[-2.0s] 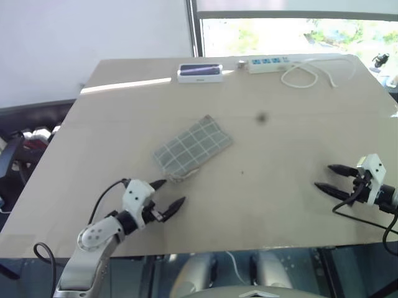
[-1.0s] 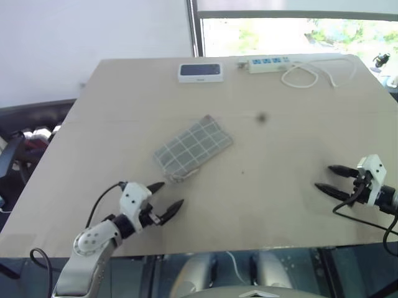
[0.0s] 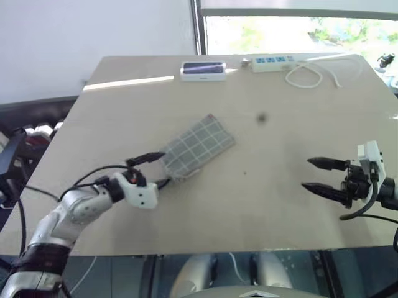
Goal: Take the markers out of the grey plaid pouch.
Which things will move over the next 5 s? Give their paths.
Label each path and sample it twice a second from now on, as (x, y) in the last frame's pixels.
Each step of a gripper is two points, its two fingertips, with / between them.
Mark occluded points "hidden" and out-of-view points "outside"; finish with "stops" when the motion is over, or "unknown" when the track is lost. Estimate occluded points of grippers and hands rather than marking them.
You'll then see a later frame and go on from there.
grey plaid pouch: (197, 147) (197, 140) (230, 138) (248, 141) (249, 141) (256, 143) (259, 145) (262, 147) (265, 147) (271, 148) (266, 142)
left gripper: (166, 153)/(171, 178) (180, 153)/(179, 156) (216, 149)/(215, 152) (231, 149)/(229, 152) (234, 148)/(231, 151) (236, 150)/(234, 153) (240, 151)/(238, 154) (244, 151)/(242, 155) (248, 154)/(247, 158) (251, 157)/(252, 160) (249, 157)/(250, 161)
right gripper: (307, 160)/(301, 184) (300, 156)/(294, 181) (243, 157)/(234, 182) (238, 161)/(221, 174) (231, 171)/(229, 173) (298, 147)/(298, 149) (285, 148)/(284, 150) (271, 149)/(269, 151) (263, 150)/(262, 154) (264, 150)/(264, 157) (256, 144)/(256, 153)

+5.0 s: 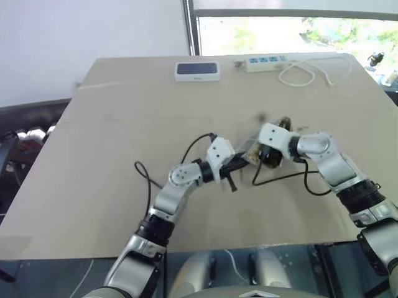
grey plaid pouch: (266, 142) (269, 139) (274, 140) (274, 139) (272, 135) (270, 135) (271, 137) (276, 141) (279, 143) (280, 143) (283, 147)
left gripper: (249, 157)/(250, 161) (247, 153)/(249, 157) (251, 148)/(252, 151) (253, 151)/(253, 154) (256, 150)/(256, 153) (255, 145)/(255, 149) (252, 143)/(252, 146) (255, 145)/(255, 148) (257, 137)/(258, 140) (255, 143)/(256, 147) (260, 150)/(261, 154)
right gripper: (256, 144)/(256, 153) (259, 145)/(258, 152) (262, 145)/(261, 148) (259, 146)/(258, 152) (256, 141)/(256, 150) (260, 137)/(259, 145) (270, 134)/(270, 140) (273, 139)/(272, 148) (274, 141)/(273, 153) (273, 140)/(272, 153) (270, 145)/(269, 156)

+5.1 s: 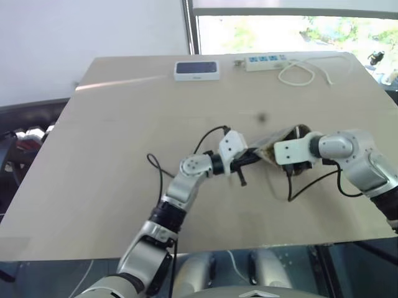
grey plaid pouch: (284, 148) (285, 146) (288, 146) (289, 146) (283, 142) (275, 136) (277, 136) (279, 137) (277, 142) (286, 154) (294, 167)
green highlighter: hidden hidden hidden hidden (305, 149) (342, 140) (347, 146) (335, 148) hidden hidden hidden
black and red marker: hidden hidden hidden hidden hidden (254, 138) (259, 141) (260, 143) (266, 143) hidden hidden
left gripper: (261, 151)/(262, 155) (262, 151)/(264, 156) (263, 151)/(265, 156) (262, 151)/(264, 155) (256, 150)/(257, 153) (243, 144)/(245, 148) (242, 143)/(244, 147) (243, 145)/(245, 149) (248, 148)/(249, 152) (259, 156)/(261, 160) (269, 164)/(271, 167)
right gripper: (270, 146)/(269, 157) (269, 147)/(268, 155) (271, 149)/(271, 155) (276, 149)/(275, 156) (292, 144)/(292, 152) (330, 138)/(328, 142) (327, 137)/(325, 141) (300, 114)/(298, 120) (270, 140)/(268, 145) (272, 155)/(272, 164) (277, 167)/(278, 179)

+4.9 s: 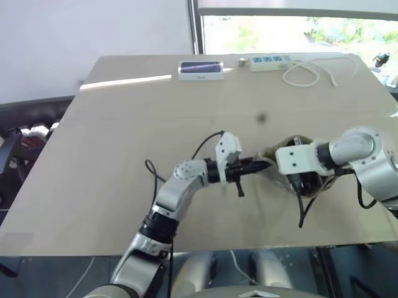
grey plaid pouch: (295, 166) (291, 171) (290, 159) (285, 157) (278, 147) (286, 144) (280, 135) (277, 141) (262, 133) (248, 124) (225, 124)
black and red marker: hidden hidden hidden (290, 165) (281, 168) hidden (277, 163) (284, 171) (301, 161) (318, 151) (315, 151)
left gripper: (270, 161)/(272, 165) (266, 172)/(267, 176) (262, 166)/(263, 171) (262, 163)/(264, 168) (255, 160)/(257, 164) (257, 162)/(259, 166) (252, 157)/(254, 162) (251, 152)/(253, 156) (237, 142)/(239, 145) (223, 131)/(225, 134) (206, 139)/(208, 143)
right gripper: (278, 167)/(279, 179) (274, 168)/(275, 178) (274, 161)/(274, 167) (279, 161)/(279, 166) (269, 161)/(269, 165) (281, 160)/(280, 165) (271, 159)/(270, 163) (276, 168)/(276, 173) (297, 158)/(295, 163) (317, 148)/(315, 152) (315, 148)/(312, 153)

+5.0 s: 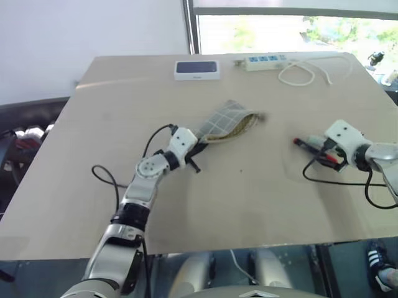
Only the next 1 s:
grey plaid pouch: (225, 124) (212, 130) (210, 131)
left gripper: (206, 139)/(208, 143) (194, 146)/(200, 159) (171, 156)/(187, 174)
right gripper: (315, 148)/(312, 153) (322, 150)/(303, 169) (335, 159)/(318, 177)

